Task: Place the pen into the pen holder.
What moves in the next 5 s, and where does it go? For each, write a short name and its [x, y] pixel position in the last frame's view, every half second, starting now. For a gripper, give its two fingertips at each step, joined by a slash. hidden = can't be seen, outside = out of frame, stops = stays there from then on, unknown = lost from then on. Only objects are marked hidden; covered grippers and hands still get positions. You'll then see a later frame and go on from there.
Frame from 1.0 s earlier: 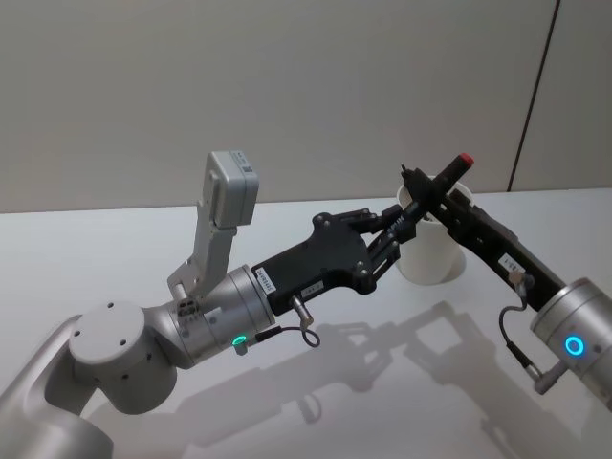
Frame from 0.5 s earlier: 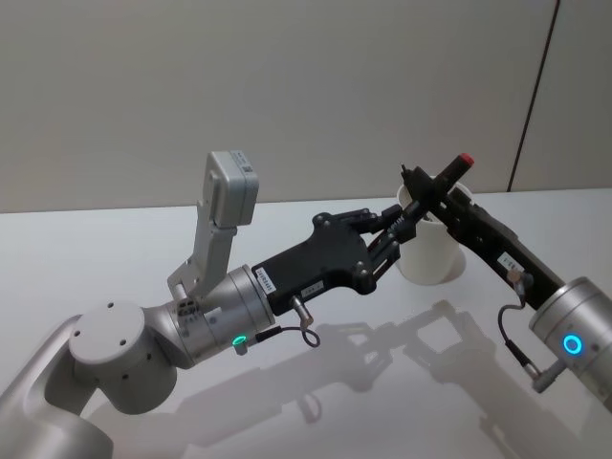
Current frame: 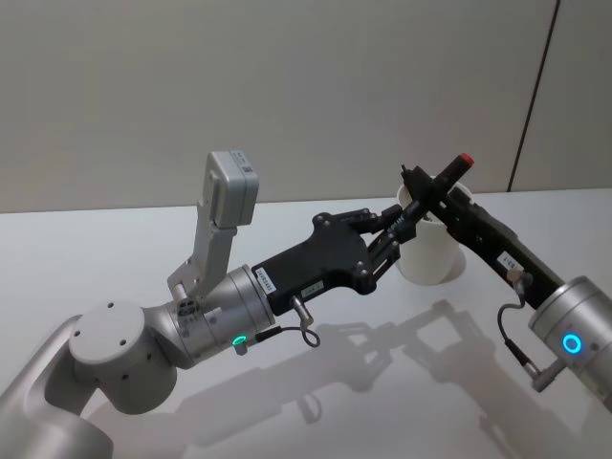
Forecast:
black marker pen with red ends: [417, 208] [417, 208] [417, 208] [417, 207] [416, 207] [416, 207] [423, 202] [447, 182] [471, 154] [473, 143] [468, 143]
robot's left gripper: [402, 217]/[411, 226] [402, 217]/[411, 227] [402, 217]/[411, 227] [402, 217]/[411, 227] [402, 217]/[411, 227] [396, 206]/[424, 236] [387, 198]/[432, 246] stops
robot's right gripper: [414, 172]/[453, 190] [410, 171]/[448, 188] [410, 172]/[443, 186] [419, 176]/[435, 182] [425, 179]/[432, 182] [425, 179]/[433, 182] [428, 175]/[436, 179] [462, 146]/[471, 148] [482, 117]/[492, 118] [475, 109]/[487, 107] [463, 117]/[476, 112]

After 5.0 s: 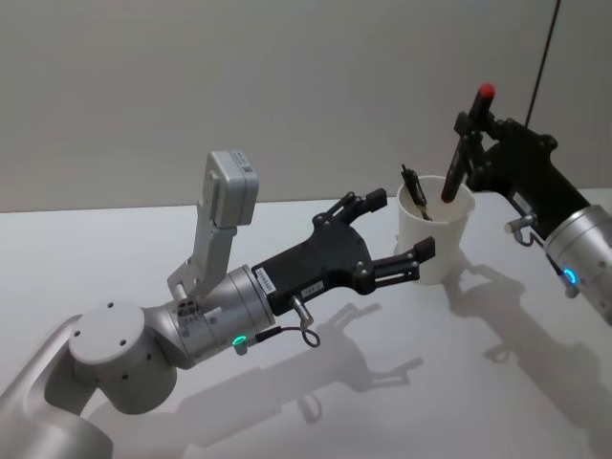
black marker pen with red ends: [468, 143] [454, 164] [424, 204] [417, 212] stops
robot's left gripper: [387, 198]/[432, 246] [387, 198]/[432, 246] [387, 198]/[432, 246] [387, 198]/[432, 246] [387, 198]/[432, 246] [370, 194]/[418, 238] [336, 186]/[388, 224] [299, 175]/[356, 210] [261, 164]/[322, 196] [254, 161]/[315, 193] [254, 161]/[315, 192]
robot's right gripper: [463, 117]/[476, 112] [447, 140]/[459, 135] [430, 153]/[458, 141] [416, 161]/[471, 137] [437, 154]/[500, 130] [450, 177]/[514, 154] [470, 211]/[535, 191] stops

